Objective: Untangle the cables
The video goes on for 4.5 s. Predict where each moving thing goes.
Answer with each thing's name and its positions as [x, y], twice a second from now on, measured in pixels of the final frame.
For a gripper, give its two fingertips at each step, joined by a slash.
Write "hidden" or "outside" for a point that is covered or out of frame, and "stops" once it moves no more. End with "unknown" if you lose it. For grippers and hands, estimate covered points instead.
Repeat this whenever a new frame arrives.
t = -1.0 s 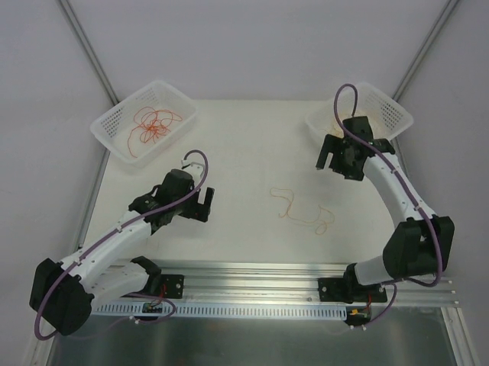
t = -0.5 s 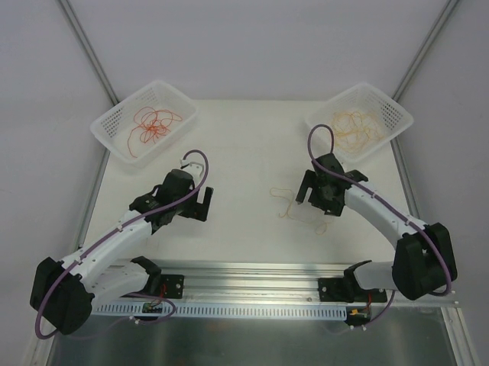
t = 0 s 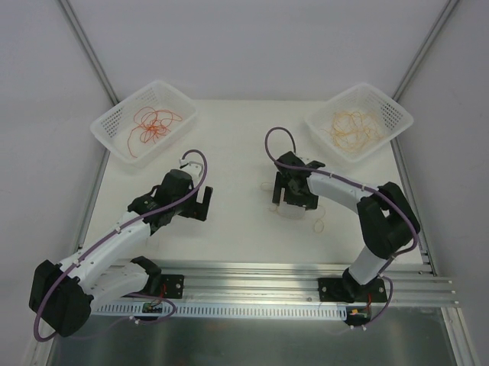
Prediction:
thin yellow cable: [293, 208] [289, 206] [285, 205] [310, 164] [349, 128] [352, 129] stops
robot's left gripper: [181, 201]/[206, 209] [181, 201]/[206, 209] [181, 201]/[206, 209] [181, 201]/[206, 209] [181, 201]/[206, 209] [181, 201]/[207, 208] [184, 202]/[209, 207] [158, 195]/[185, 199] [109, 211]/[139, 207] [89, 229]/[119, 220]
robot's right gripper: [280, 204]/[305, 208] [278, 205]/[296, 207] [294, 207]/[294, 207] [320, 141]/[320, 141] [386, 79]/[386, 79] [369, 90]/[384, 94] [371, 84]/[400, 92] [401, 124]/[439, 136] [400, 202]/[441, 213] [388, 238]/[427, 246]

